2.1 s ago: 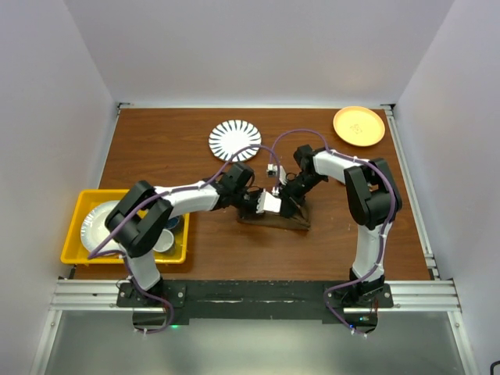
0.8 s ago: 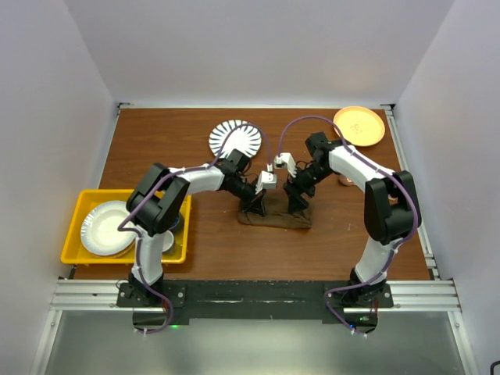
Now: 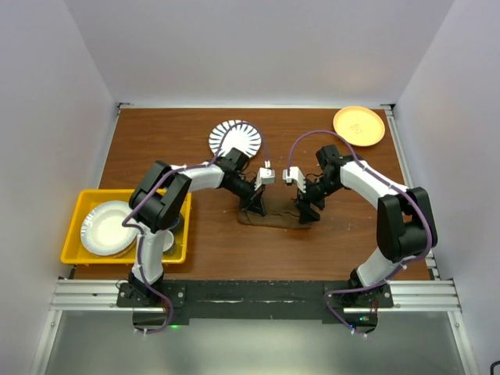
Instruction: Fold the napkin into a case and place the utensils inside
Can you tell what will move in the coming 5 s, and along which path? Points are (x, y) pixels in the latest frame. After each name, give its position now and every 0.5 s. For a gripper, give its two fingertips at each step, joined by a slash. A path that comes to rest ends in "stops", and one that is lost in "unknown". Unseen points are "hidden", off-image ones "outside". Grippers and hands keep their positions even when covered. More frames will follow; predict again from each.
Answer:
robot's left gripper: (264, 214)/(264, 214) (264, 214)/(264, 214) (264, 214)/(264, 214) (264, 200)/(264, 211) (281, 209)/(281, 224) (290, 213)/(290, 220) (288, 216)/(288, 219) (285, 213)/(285, 221) (285, 216)/(285, 216) stops
robot's right gripper: (299, 222)/(299, 206) (297, 226)/(296, 212) (295, 221)/(295, 221) (294, 221)/(294, 221) (294, 221)/(294, 221) (296, 222)/(296, 222) (298, 222)/(299, 217) (299, 218)/(299, 218) (299, 218)/(299, 217) (299, 206)/(301, 201) (299, 214)/(301, 202)

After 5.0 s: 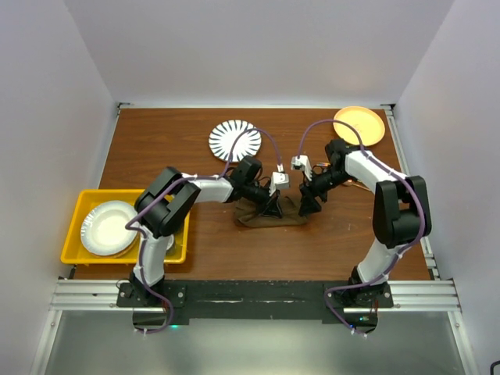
robot's right gripper: (299, 214)/(301, 203) (297, 214)/(297, 211) (296, 214)/(296, 214) (296, 213)/(296, 213) (295, 211)/(295, 211) (294, 203)/(296, 200) (297, 192)/(297, 191) (294, 200)/(296, 198) (289, 202)/(292, 198) (289, 204)/(292, 201) (292, 200)/(292, 200)

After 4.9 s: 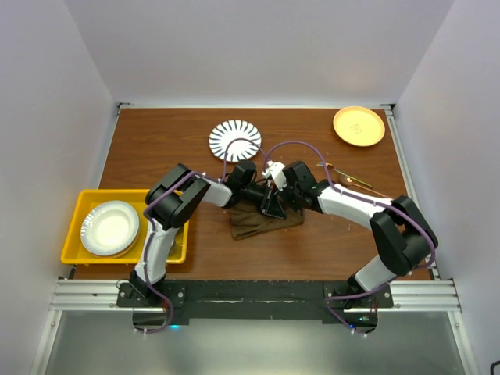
brown cloth napkin: (265, 216) (264, 216) (263, 215) (262, 214) (261, 212) (260, 210) stops
robot's left gripper: (285, 217)/(285, 217) (284, 216)/(284, 216) (283, 215)/(283, 215) (286, 211)/(286, 211) (282, 207)/(282, 207) (279, 207)/(279, 207) (278, 207)/(278, 207) (278, 207)/(278, 207) (279, 206)/(279, 206) (266, 197)/(270, 195) (227, 179)/(234, 186)
robot's right gripper: (292, 201)/(292, 201) (292, 198)/(292, 198) (291, 200)/(291, 200) (290, 201)/(290, 201) (288, 201)/(288, 201) (287, 199)/(287, 199) (285, 199)/(285, 199) (282, 206)/(284, 203) (285, 204)/(285, 204) stops

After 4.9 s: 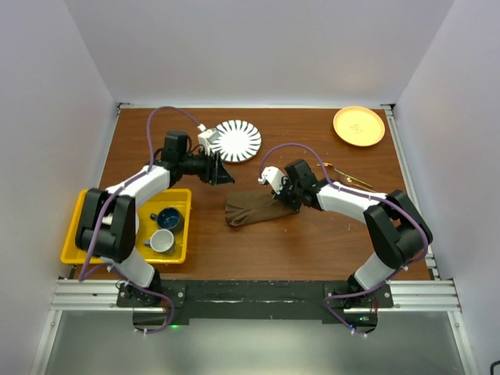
brown cloth napkin: (259, 208) (260, 208) (261, 207) (262, 205) (264, 203) (264, 204) (264, 209) (264, 216) (263, 222) stops
robot's left gripper: (228, 177)/(235, 181) (245, 200)/(248, 217) (247, 209)/(249, 219) (248, 207)/(248, 207) (253, 194)/(253, 194) (253, 198)/(253, 198) (251, 223)/(251, 224) (253, 226)/(252, 227) stops
robot's right gripper: (286, 202)/(286, 202) (285, 203)/(285, 203) (285, 203)/(285, 203) (283, 203)/(283, 203) (283, 203)/(283, 203) (282, 204)/(282, 204) (283, 220)/(283, 220) (282, 216)/(286, 207) (287, 216)/(291, 206) (278, 228)/(281, 215) (271, 227)/(272, 217)

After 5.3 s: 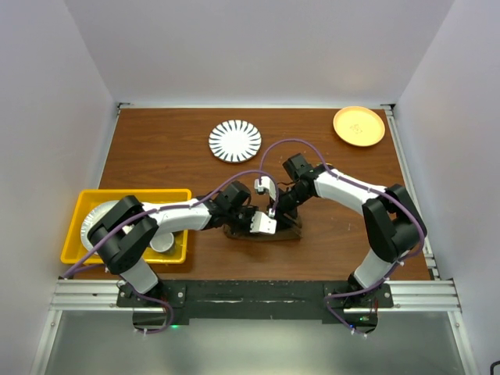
robot's left gripper: (253, 228)/(253, 228) (254, 229)/(254, 229) (254, 229)/(254, 229) (253, 229)/(253, 229) (248, 211)/(248, 216) (251, 228)/(251, 228) (252, 227)/(252, 227) (252, 227)/(252, 227) (248, 222)/(248, 222) (253, 215)/(253, 225) (272, 218)/(272, 227)
robot's right gripper: (272, 231)/(272, 220) (273, 231)/(273, 223) (270, 220)/(270, 220) (270, 219)/(270, 219) (269, 219)/(269, 219) (269, 219)/(269, 219) (291, 189)/(298, 178) (295, 210)/(299, 203) (284, 211)/(285, 208) (284, 217)/(284, 217) (283, 217)/(284, 217)

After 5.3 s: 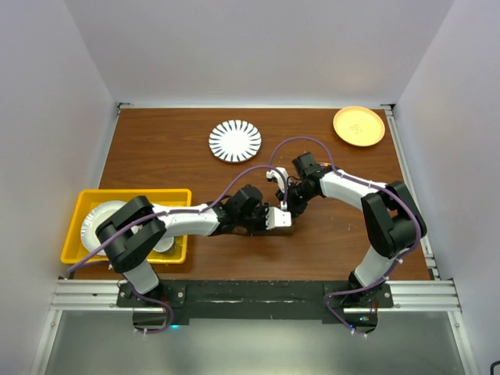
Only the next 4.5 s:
robot's left gripper: (269, 224)/(269, 224) (265, 221)/(265, 221) (261, 222)/(261, 222) (261, 221)/(261, 221) (261, 220)/(261, 221) (260, 216)/(261, 221) (267, 211)/(268, 214) (274, 220)/(274, 220) stops
robot's right gripper: (283, 218)/(284, 217) (283, 218)/(283, 218) (282, 218)/(282, 218) (284, 205)/(287, 202) (279, 212)/(281, 210) (281, 215)/(281, 215) (282, 215)/(282, 215) (281, 214)/(281, 214) (280, 205)/(281, 204) (284, 210)/(285, 209)

